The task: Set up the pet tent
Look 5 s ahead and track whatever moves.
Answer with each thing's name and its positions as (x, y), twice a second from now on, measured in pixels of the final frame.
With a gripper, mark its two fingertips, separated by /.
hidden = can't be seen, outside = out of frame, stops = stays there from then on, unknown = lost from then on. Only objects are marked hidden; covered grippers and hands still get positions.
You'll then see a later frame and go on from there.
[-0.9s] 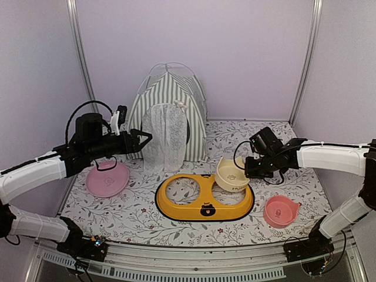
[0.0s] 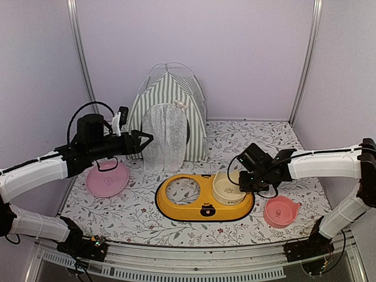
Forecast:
pink pet bowl: (281, 211) (281, 211) (281, 211) (281, 211) (281, 211) (279, 207) (274, 192) (268, 175) (227, 173) (193, 182) (184, 188)
robot's left gripper: (141, 140)/(153, 138) (142, 142)/(154, 140) (142, 143)/(154, 141) (142, 144)/(154, 142) (141, 144)/(153, 142) (140, 145)/(152, 143) (137, 145)/(149, 143) (135, 147)/(147, 145) (134, 147)/(147, 145) (119, 149)/(132, 146) (116, 151)/(129, 147)
robot's right gripper: (243, 186)/(245, 186) (239, 185)/(247, 186) (247, 182)/(261, 185) (259, 197)/(273, 202) (257, 202)/(267, 206) (261, 202)/(263, 202) (260, 182)/(261, 183) (251, 169)/(253, 169) (205, 173)/(207, 173) (170, 188)/(171, 187) (169, 198)/(170, 197)

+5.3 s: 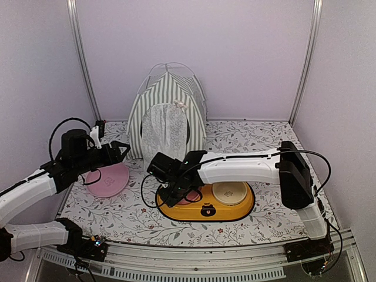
robot's left gripper: (117, 151)/(129, 147) (119, 152)/(131, 148) (118, 151)/(134, 147) (114, 146)/(131, 144) (107, 146)/(125, 143) (95, 154)/(116, 153) (78, 154)/(100, 152) (78, 152)/(100, 150) (83, 141)/(104, 141) (86, 143)/(106, 144) (86, 143)/(106, 144)
robot's right gripper: (169, 199)/(171, 198) (160, 202)/(176, 190) (177, 173)/(199, 163) (240, 142)/(261, 143) (271, 134)/(291, 137) (288, 146)/(307, 149) (285, 147)/(305, 147) stops

